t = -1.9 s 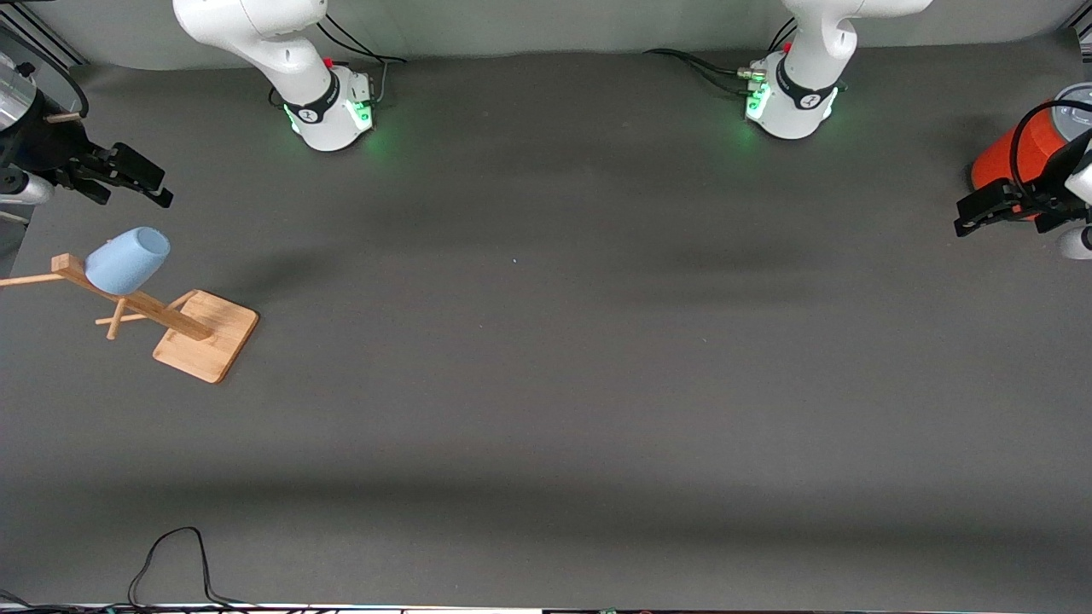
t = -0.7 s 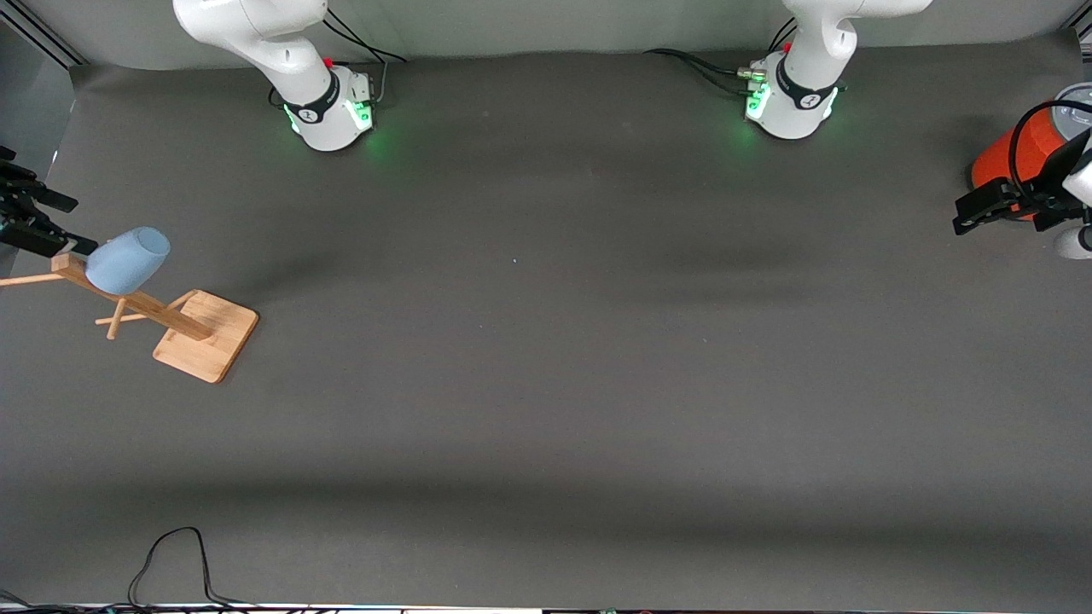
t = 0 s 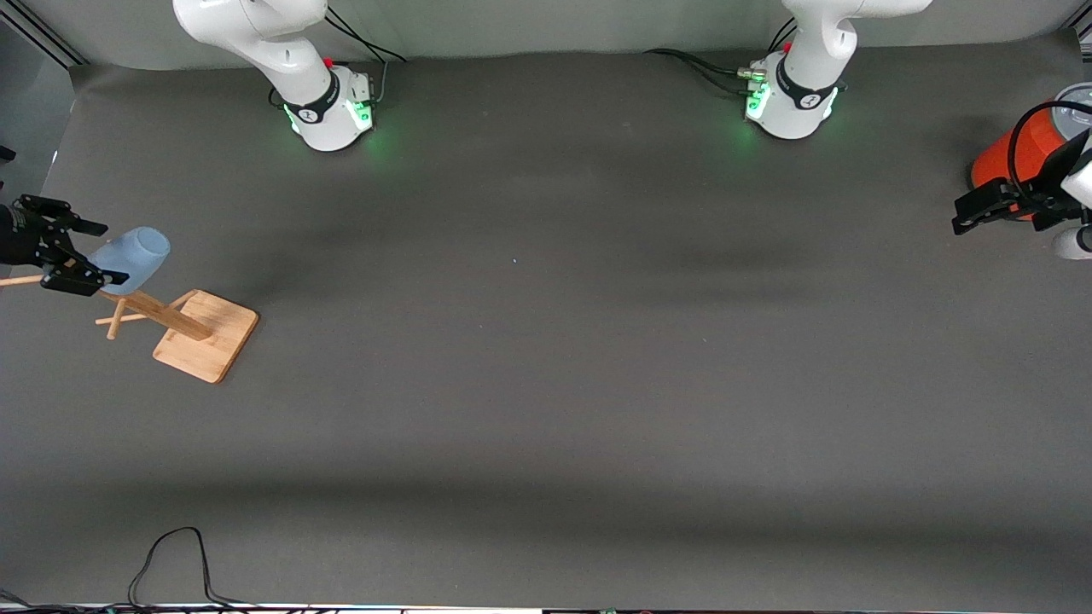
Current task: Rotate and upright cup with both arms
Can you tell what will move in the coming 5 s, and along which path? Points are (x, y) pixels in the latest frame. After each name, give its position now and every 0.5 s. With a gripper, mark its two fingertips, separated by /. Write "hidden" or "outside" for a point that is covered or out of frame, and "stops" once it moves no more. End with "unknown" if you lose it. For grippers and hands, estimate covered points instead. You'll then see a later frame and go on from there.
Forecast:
light blue cup: (128, 261) (131, 261) (133, 259) (184, 258) (239, 256) (295, 254) (436, 275) (525, 301) (554, 309) (561, 326) (561, 332)
robot's left gripper: (959, 228)/(1033, 225) (958, 228)/(1033, 225) (958, 228)/(1032, 225) (958, 228)/(1032, 225) (958, 228)/(1032, 225) (958, 228)/(1032, 225) (957, 229)/(1032, 225) (957, 229)/(1031, 226) (953, 233)/(1026, 230) (946, 236)/(1019, 234) (881, 241)/(952, 240)
robot's right gripper: (106, 233)/(125, 278) (121, 245)/(140, 289) (133, 249)/(149, 285) (127, 243)/(143, 279) (153, 232)/(167, 270) (288, 242)/(300, 285) (440, 260)/(451, 300) (520, 288)/(529, 322) (543, 290)/(549, 327) (533, 289)/(555, 326) (423, 307)/(463, 339)

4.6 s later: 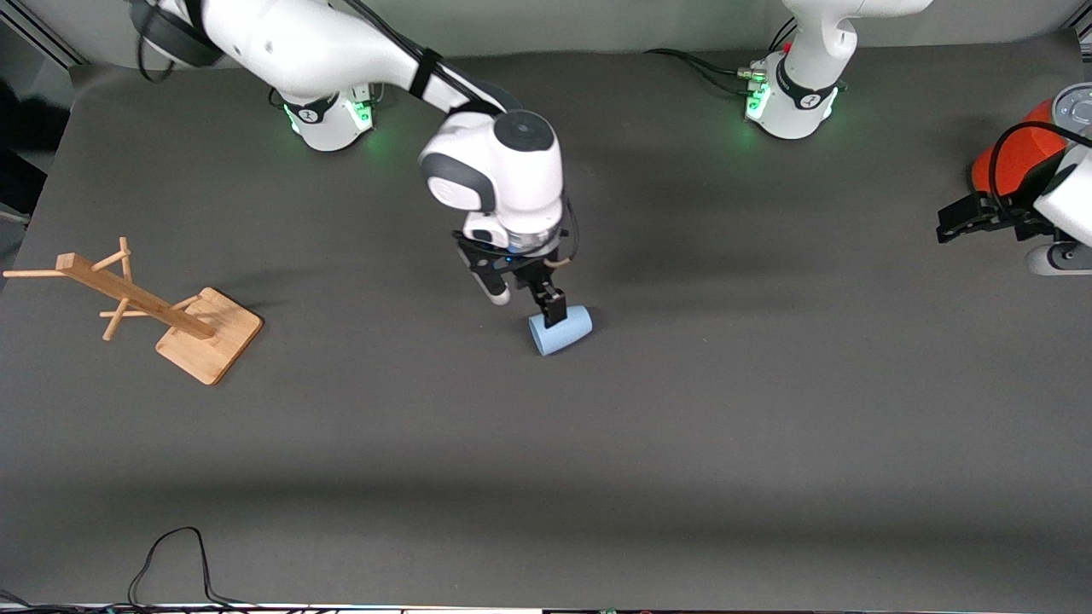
robot's left gripper: (942, 236)/(1015, 234) (856, 244)/(927, 242) (705, 280)/(771, 275) (571, 335)/(625, 326) (536, 353)/(582, 342) (545, 356)/(585, 347) (565, 335)/(570, 335) (525, 344)/(555, 341) (507, 335)/(551, 331) (533, 314)/(567, 323) (546, 311)/(565, 318)
robot's right gripper: (520, 289)/(546, 325) (398, 309)/(441, 339) (246, 290)/(301, 304) (145, 252)/(203, 258) (131, 253)/(188, 257) (134, 254)/(192, 257) (136, 251)/(194, 254) (139, 250)/(197, 252) (140, 249)/(198, 251) (141, 242)/(199, 244) (139, 239)/(198, 241)

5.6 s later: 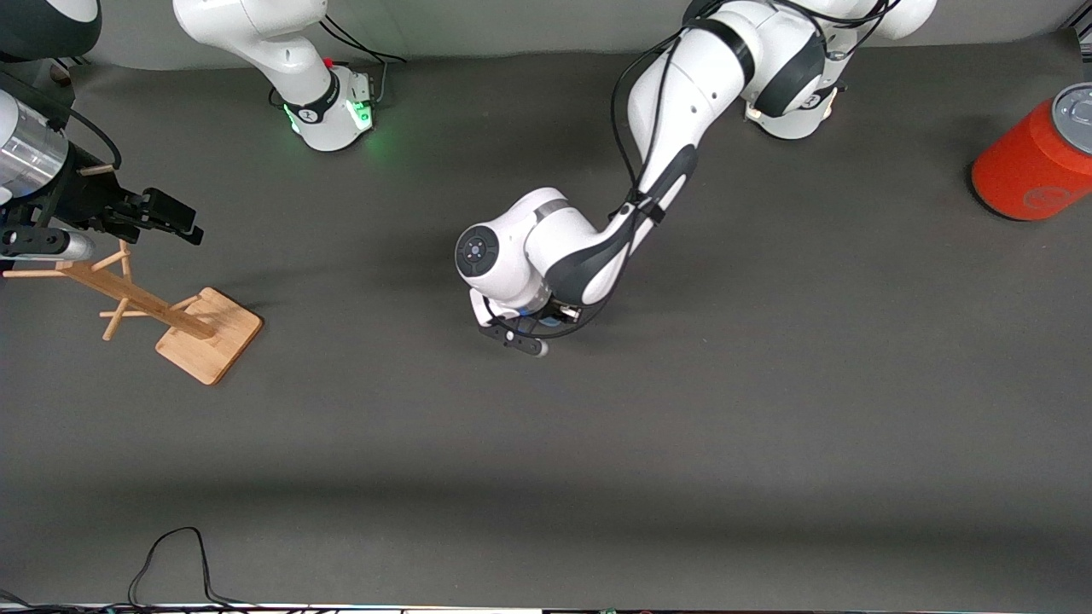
light blue cup: (549, 316) (556, 321) (563, 326) (582, 325) (583, 320) (577, 305) stops
robot's left gripper: (560, 315)/(564, 317) (579, 345)/(583, 346) (569, 344)/(573, 344) (599, 331)/(603, 331) (599, 325)/(603, 325) (582, 318)/(601, 317) (566, 314)/(614, 312) (575, 322)/(625, 318) (626, 322)/(685, 318) (764, 295)/(831, 293) (894, 247)/(964, 245)
robot's right gripper: (140, 237)/(198, 239) (142, 228)/(201, 228) (138, 227)/(197, 228) (144, 232)/(203, 232) (146, 231)/(205, 231) (145, 229)/(204, 230) (136, 228)/(198, 229) (138, 225)/(201, 225) (136, 218)/(199, 219) stops

